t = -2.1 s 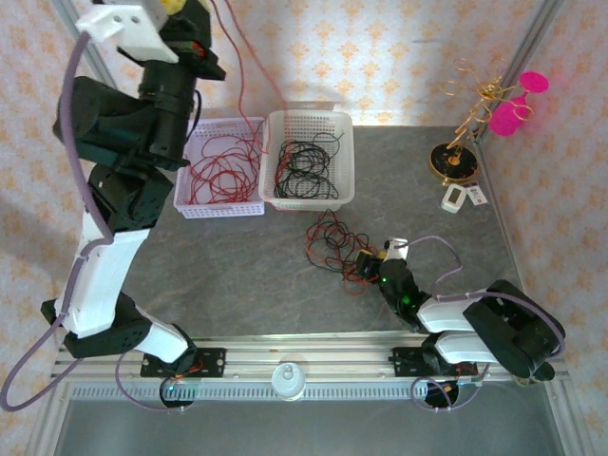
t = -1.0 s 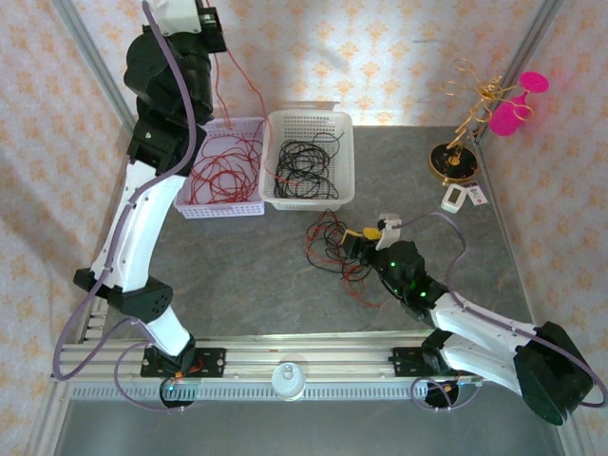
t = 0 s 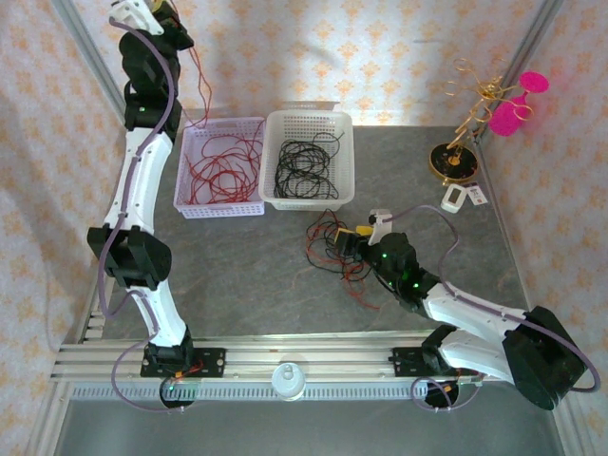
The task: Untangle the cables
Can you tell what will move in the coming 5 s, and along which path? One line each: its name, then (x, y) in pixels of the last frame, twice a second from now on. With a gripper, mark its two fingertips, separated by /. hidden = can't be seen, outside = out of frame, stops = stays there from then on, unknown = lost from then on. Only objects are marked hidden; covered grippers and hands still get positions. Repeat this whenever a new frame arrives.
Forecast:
red cable: (198, 87) (215, 128) (199, 93) (184, 57) (196, 119) (198, 105) (213, 106) (229, 131) (229, 155) (226, 158) (228, 162)
robot's left gripper: (157, 1)/(157, 1) (196, 68)/(197, 68) (217, 71)/(217, 71) outside (160, 24)/(160, 24) (154, 2)/(154, 2) (161, 7)/(161, 7) (215, 97)/(215, 97) (191, 129)/(191, 129) (186, 149)/(186, 149) (200, 168)/(202, 166)

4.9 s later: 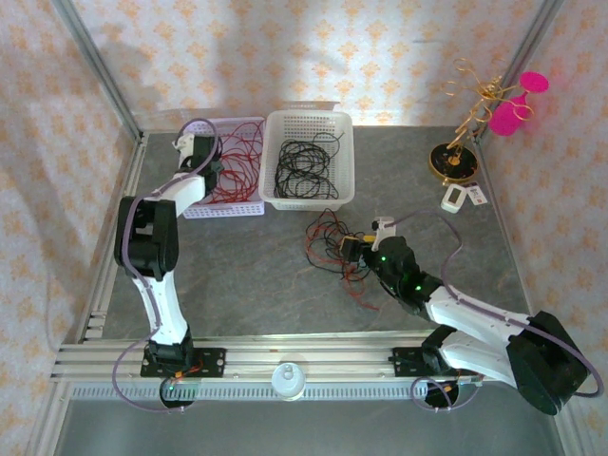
black cable: (340, 251) (340, 251) (340, 251) (341, 247) (344, 232) (342, 242) (339, 248) (335, 233) (324, 194) (307, 159) (295, 138)
black cable: (336, 249) (336, 249) (336, 249) (335, 247) (333, 242) (338, 256) (341, 266) (336, 258) (325, 247) (324, 242) (326, 240)
red cable: (340, 258) (340, 258) (340, 258) (341, 257) (346, 251) (345, 258) (343, 263) (339, 258) (331, 255) (329, 255) (330, 250)
black cable: (334, 241) (334, 241) (334, 241) (334, 241) (334, 241) (340, 257) (345, 268) (341, 262) (334, 253) stops
red cable: (339, 255) (339, 255) (339, 255) (341, 254) (348, 252) (352, 262) (355, 270) (353, 265) (346, 262) (344, 263) (347, 256)
robot's left gripper: (198, 164)/(198, 164) (195, 171)/(211, 161) (180, 155)/(204, 142) (205, 197)/(230, 191) (261, 204)/(280, 210) (320, 206)/(332, 222) (336, 214)/(336, 214) (328, 187)/(328, 187) (313, 138)/(313, 138) (257, 61)/(257, 61) outside
robot's right gripper: (346, 239)/(364, 238) (350, 229)/(368, 231) (362, 231)/(380, 234) (365, 234)/(365, 234) (357, 203)/(357, 203) (337, 217)/(337, 217) (339, 215)/(339, 215) (333, 214)/(344, 207) (323, 221)/(333, 218) (331, 238)/(341, 237) (339, 247)/(353, 246)

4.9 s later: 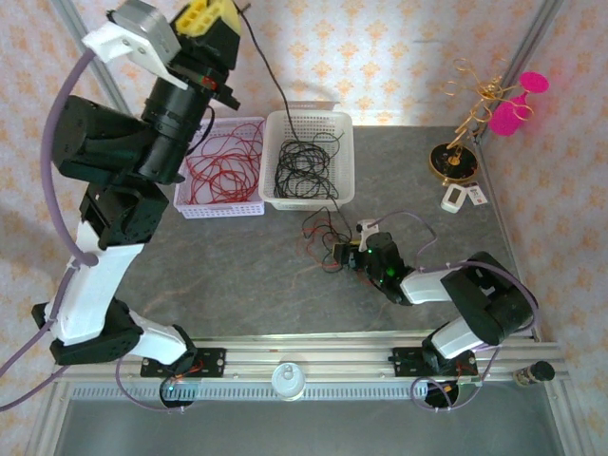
black cable: (298, 138) (283, 141) (281, 140) (281, 132) (294, 122) (316, 110) (339, 99) (330, 100) (307, 116) (302, 139) (305, 155)
black cable: (326, 239) (328, 243) (333, 249) (334, 249) (331, 245) (328, 241) (324, 238) stops
red cable: (330, 250) (331, 251) (334, 252) (336, 250) (337, 249) stops
red cable: (347, 256) (349, 256) (355, 259) (360, 256) (360, 252) (357, 250) stops
robot's left gripper: outside outside (230, 1)/(230, 1) (223, 13)/(223, 13) (190, 143)/(216, 145) (270, 211)/(299, 222) (309, 212)/(334, 225) (298, 231)/(319, 241) (277, 230)/(299, 239) (264, 232)/(288, 240) (261, 234)/(287, 240)
robot's right gripper: (337, 245)/(350, 244) (339, 244)/(357, 242) (324, 238)/(341, 221) (308, 196)/(312, 192) (321, 133)/(321, 133) (346, 57)/(346, 57) (366, 15)/(366, 15) (347, 7)/(348, 7) (314, 66)/(314, 66) (321, 106)/(321, 106) (327, 143)/(327, 143)

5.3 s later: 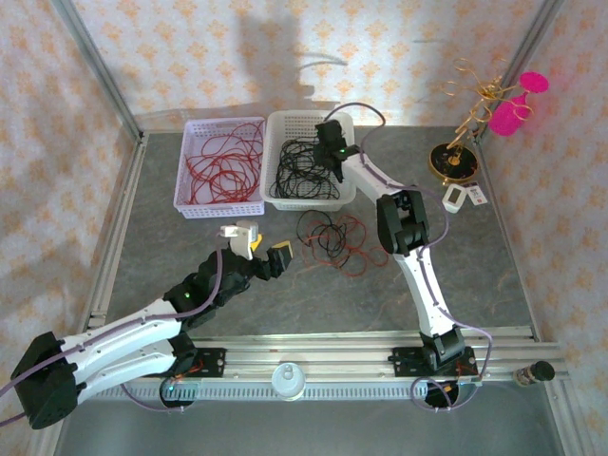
black cable: (321, 235) (321, 235) (321, 235) (321, 235) (323, 227) (329, 222) (334, 212) (336, 172) (340, 127) (345, 131) (323, 162)
red cable: (342, 248) (342, 248) (342, 248) (342, 248) (338, 244) (333, 246) stops
robot's left gripper: (261, 236)/(287, 242) (262, 236)/(288, 242) (268, 244)/(293, 251) (272, 245)/(296, 252) (274, 240)/(298, 247) (302, 220)/(324, 238) (313, 208)/(335, 228) (321, 204)/(342, 217) (314, 218)/(334, 228) (305, 229)/(324, 240) (280, 235)/(302, 245)
robot's right gripper: (321, 153)/(331, 152) (317, 129)/(334, 129) (349, 193)/(366, 196) (335, 227)/(345, 231) (339, 219)/(339, 219) (334, 213)/(334, 213) (332, 198)/(332, 198) (339, 167)/(339, 167) (369, 113)/(369, 112) (347, 109)/(347, 109) (320, 134)/(320, 134)

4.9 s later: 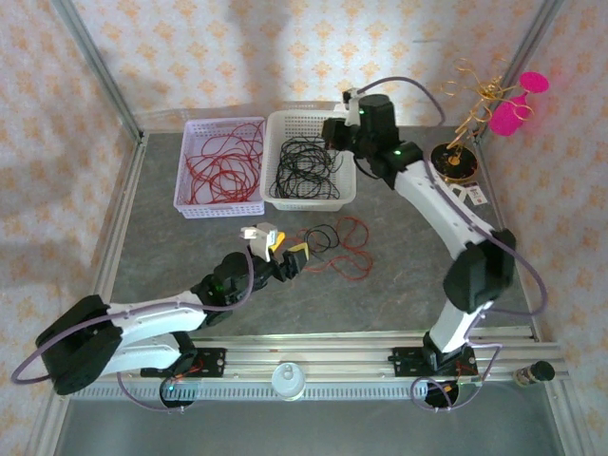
black cable: (325, 160) (316, 170) stops
red cable: (330, 248) (330, 248) (330, 248) (330, 248) (330, 248) (330, 248) (330, 248) (328, 247) (328, 246) (328, 240) (325, 223)
robot's left gripper: (284, 234)/(305, 244) (270, 244)/(293, 252) (269, 245)/(292, 254) (270, 247)/(294, 255) (272, 244)/(296, 250) (271, 242)/(295, 255) (268, 239)/(287, 253) (279, 241)/(279, 241) (294, 235)/(294, 235) (302, 223)/(302, 223) (297, 189)/(297, 189)
robot's right gripper: (324, 127)/(325, 127) (309, 150)/(309, 150) (306, 161)/(313, 161) (306, 144)/(320, 145) (352, 210)/(367, 211) (354, 230)/(368, 230) (352, 239)/(366, 238) (354, 235)/(367, 235) (321, 241)/(332, 226) (308, 241)/(317, 221) (304, 257)/(310, 243)

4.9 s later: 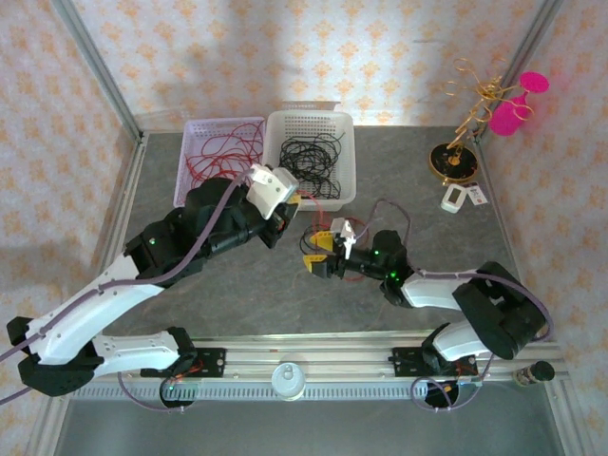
red cable: (327, 229) (315, 201) (260, 174) (204, 147) (262, 147) (255, 106) (243, 124) (232, 142) (223, 160) (228, 171) (228, 171)
red cable: (345, 249) (330, 251) (326, 249) stops
robot's left gripper: (297, 197)/(297, 197) (282, 155)/(283, 155) (225, 80)/(225, 81) (155, 16)/(155, 16) (202, 28)/(202, 28) outside outside (170, 46)/(170, 46) (195, 142)/(195, 142) (215, 179)/(218, 178) (207, 179)/(225, 171)
robot's right gripper: (304, 257)/(311, 241) (308, 250)/(310, 247) (322, 245)/(325, 243) (331, 251)/(335, 250) (333, 238)/(343, 233) (338, 238)/(349, 233) (339, 238)/(350, 234) (339, 235)/(349, 231) (343, 235)/(356, 234) (343, 236)/(357, 236) (337, 243)/(352, 242)

